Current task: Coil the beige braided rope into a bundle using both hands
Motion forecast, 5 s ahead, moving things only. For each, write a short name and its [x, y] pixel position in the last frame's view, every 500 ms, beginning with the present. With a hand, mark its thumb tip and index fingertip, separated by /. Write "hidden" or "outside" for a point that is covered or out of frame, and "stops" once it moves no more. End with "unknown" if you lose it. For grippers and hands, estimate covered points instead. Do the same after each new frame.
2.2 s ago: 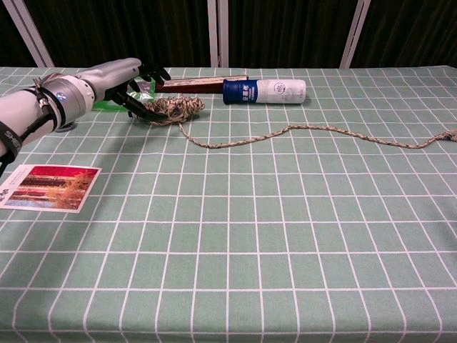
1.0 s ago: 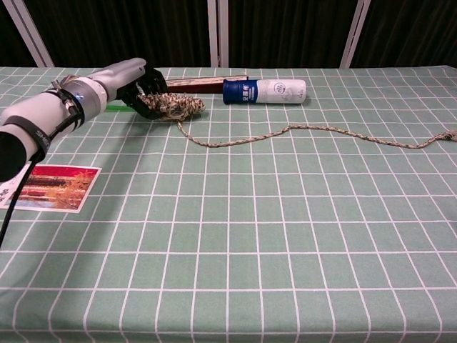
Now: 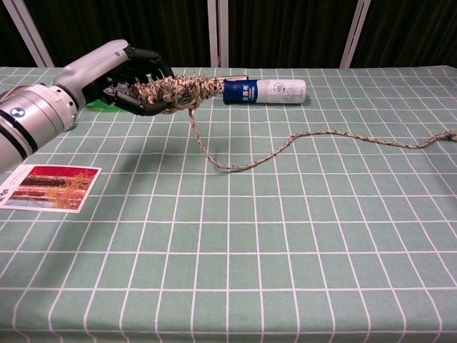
beige braided rope: [226, 114] [228, 118] [227, 121] [226, 121] [228, 122] [227, 117] [224, 105] [239, 87] [276, 88] [292, 93] [252, 51]
left robot hand: [169, 104]/[174, 81] [175, 110]/[179, 87] [174, 113]/[179, 91] [172, 112]/[177, 90] [175, 114]/[180, 91] [174, 107]/[176, 84] [170, 92]/[169, 70] [191, 76]/[185, 54] [252, 90]/[249, 65] [280, 104]/[282, 72] [237, 45]/[238, 23]
right robot hand: outside outside [451, 139]/[446, 125] [446, 139]/[445, 129] [448, 139]/[449, 132] [448, 130]/[451, 123] [446, 109]/[453, 102] [392, 54]/[399, 48] [330, 0]/[336, 0] outside outside

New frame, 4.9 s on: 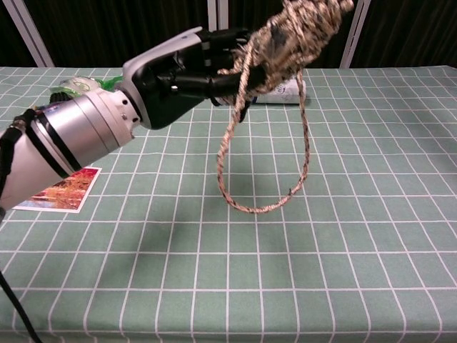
beige braided rope: [285, 64] [196, 18] [197, 4] [198, 25] [205, 61] [234, 98] [261, 101] [261, 56] [216, 16] [190, 8] [202, 26]
left robot hand: [263, 73]/[263, 40] [167, 4]/[170, 1] [115, 0]/[122, 0] [93, 0]/[101, 0] [129, 38]/[137, 28] [204, 110]/[213, 80] [238, 124]/[248, 83] [233, 82]/[238, 37] [169, 19]/[183, 7] [160, 2]/[159, 0] [179, 47]/[167, 30]
right robot hand: outside [416, 41]/[427, 30] [423, 55]/[434, 44] [421, 76]/[433, 65] outside outside outside outside [348, 21]/[357, 10] [372, 37]/[382, 25] [342, 14]/[351, 2]

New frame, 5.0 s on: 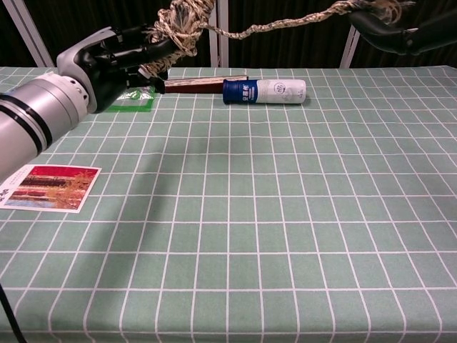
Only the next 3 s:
beige braided rope: [200, 24] [228, 55] [251, 45] [248, 36] [226, 19] [190, 8] [186, 4]
left robot hand: [177, 44]/[164, 29] [213, 78]/[204, 48] [232, 77]/[228, 33] [227, 65]/[226, 18] [215, 36]/[211, 8] [177, 0]/[185, 0] [157, 0]/[171, 0]
right robot hand: [352, 14]/[361, 2] [202, 3]/[209, 0] [129, 0]/[143, 0] outside outside [245, 4]/[252, 0] [256, 14]/[266, 4]

